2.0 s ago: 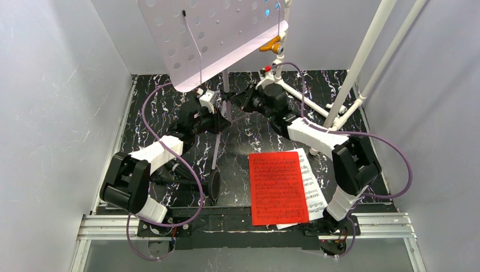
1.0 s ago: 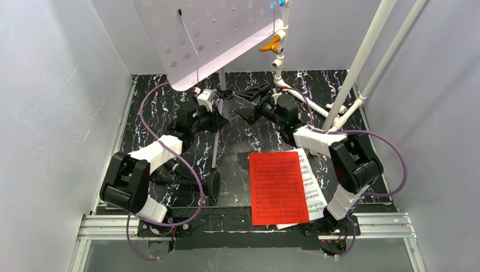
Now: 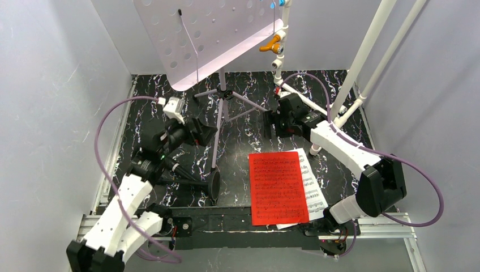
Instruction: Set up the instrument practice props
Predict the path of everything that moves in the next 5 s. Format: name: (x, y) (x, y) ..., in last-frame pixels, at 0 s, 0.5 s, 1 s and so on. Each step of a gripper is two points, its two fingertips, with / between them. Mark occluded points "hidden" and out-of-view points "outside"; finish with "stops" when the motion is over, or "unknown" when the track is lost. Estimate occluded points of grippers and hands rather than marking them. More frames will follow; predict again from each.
red sheet of music: (278, 188) (278, 188) (277, 186) (275, 183) (273, 180) (271, 178) (271, 177) (271, 177) (271, 178) (270, 177) (265, 171)
white sheet of music: (293, 187) (293, 187) (292, 185) (290, 182) (287, 179) (285, 177) stops
robot's left gripper: (200, 122)/(217, 129) (233, 164)/(247, 172) (240, 169)/(257, 176) (237, 173)/(254, 175) (241, 173)/(251, 172) (249, 171)/(255, 169) (251, 166)/(254, 165) (251, 166)/(254, 165) (254, 172)/(259, 170) (253, 169)/(260, 169) (256, 165)/(258, 165)
robot's right gripper: (264, 135)/(285, 133) (278, 159)/(299, 156) (270, 174)/(290, 172) (265, 167)/(286, 164) (265, 168)/(285, 167) (263, 166)/(283, 166) stops

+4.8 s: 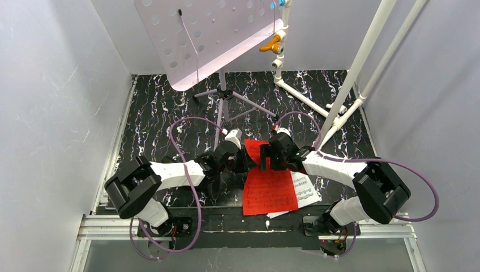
red sheet of music: (269, 177) (261, 164) (240, 144) (230, 142) (226, 127) (230, 82) (226, 42) (224, 24) (226, 16) stops
robot's left gripper: (256, 165)/(257, 165) (257, 155)/(257, 155) (227, 150)/(227, 150) (202, 141)/(202, 141) (197, 116)/(197, 116) (183, 100)/(200, 111) (164, 85)/(185, 88) (183, 81)/(208, 85) (184, 68)/(202, 67) (185, 49)/(196, 47) (192, 43)/(203, 41)
robot's right gripper: (260, 166)/(280, 166) (257, 152)/(275, 142) (257, 146)/(267, 128) (258, 145)/(259, 124) (260, 133)/(258, 126) (257, 79)/(257, 79) (244, 36)/(244, 36) (252, 13)/(252, 13) (251, 10)/(251, 10) (253, 9)/(253, 9) (255, 7)/(255, 7)

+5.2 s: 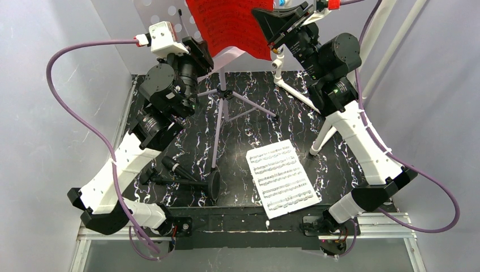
red sheet of music: (229, 14) (230, 14) (226, 15) (225, 14) (223, 12) (210, 16) (200, 17) (197, 18) (195, 19) stops
robot's right gripper: (255, 7)/(255, 7) (256, 7)/(256, 7) (253, 7)/(253, 7) (252, 6)/(252, 6) (248, 2)/(248, 2) (235, 10)/(235, 10) (228, 9)/(228, 9) (224, 11)/(224, 11) (220, 13)/(220, 13) stops

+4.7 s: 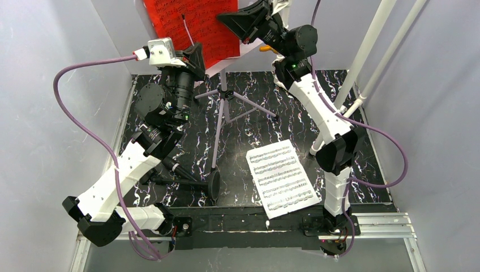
white sheet of music: (283, 178) (283, 178) (283, 178) (283, 178) (283, 178) (283, 178) (283, 178) (281, 178) (274, 177) (267, 176) (265, 175)
robot's left gripper: (199, 42)/(199, 42) (198, 42)/(199, 42) (197, 42)/(198, 42) (191, 43)/(197, 43) (179, 52)/(199, 50) (150, 81)/(175, 86) (178, 128)/(198, 138) (223, 177)/(239, 178) (228, 174)/(247, 176) (231, 169)/(252, 170) (233, 173)/(253, 167)
robot's right gripper: (219, 13)/(219, 13) (219, 12)/(219, 12) (217, 13)/(217, 13) (217, 15)/(217, 9) (222, 15)/(229, 6) (240, 69)/(256, 61) (249, 147)/(267, 138) (279, 167)/(300, 162) (261, 164)/(280, 163) (262, 163)/(281, 163) (270, 163)/(289, 166)

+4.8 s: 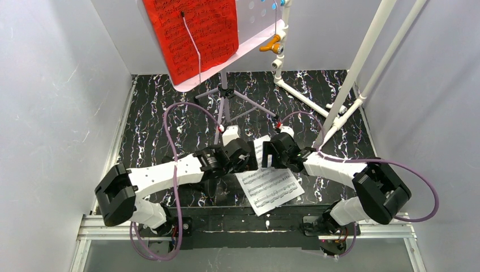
white sheet of music: (264, 176) (267, 174) (270, 172) (273, 170) (270, 171) (267, 173) (266, 168) (247, 145) (246, 148) (248, 151) (246, 146)
robot's left gripper: (236, 165)/(257, 164) (235, 173)/(252, 167) (245, 166)/(255, 160) (254, 164)/(264, 160) (248, 167)/(260, 162) (240, 165)/(249, 162) (244, 160)/(244, 160) (238, 139)/(238, 139) (217, 145)/(217, 145) (217, 146)/(217, 146) (215, 127)/(223, 146)
robot's right gripper: (263, 162)/(283, 163) (270, 164)/(289, 166) (270, 164)/(289, 167) (267, 164)/(285, 165) (266, 164)/(284, 166) (265, 164)/(284, 166) (265, 166)/(283, 166) (262, 142)/(278, 131) (261, 143)/(272, 129) (265, 149)/(264, 142) (268, 144)/(268, 144)

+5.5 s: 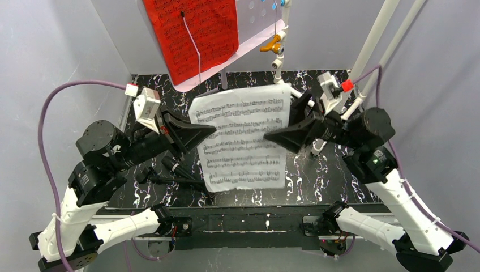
white sheet of music: (242, 136) (219, 99) (223, 70) (219, 50) (219, 33) (220, 25) (226, 17) (237, 13) (234, 11) (241, 9) (246, 9)
robot's left gripper: (217, 126)/(217, 126) (196, 99)/(196, 99) (199, 70)/(199, 70) (192, 44)/(192, 44) (197, 31)/(197, 31) (199, 19)/(199, 19) (206, 7)/(206, 7) outside outside outside outside
robot's right gripper: (265, 132)/(266, 116) (265, 53)/(289, 46) (259, 20)/(283, 14) outside outside outside outside outside outside stops

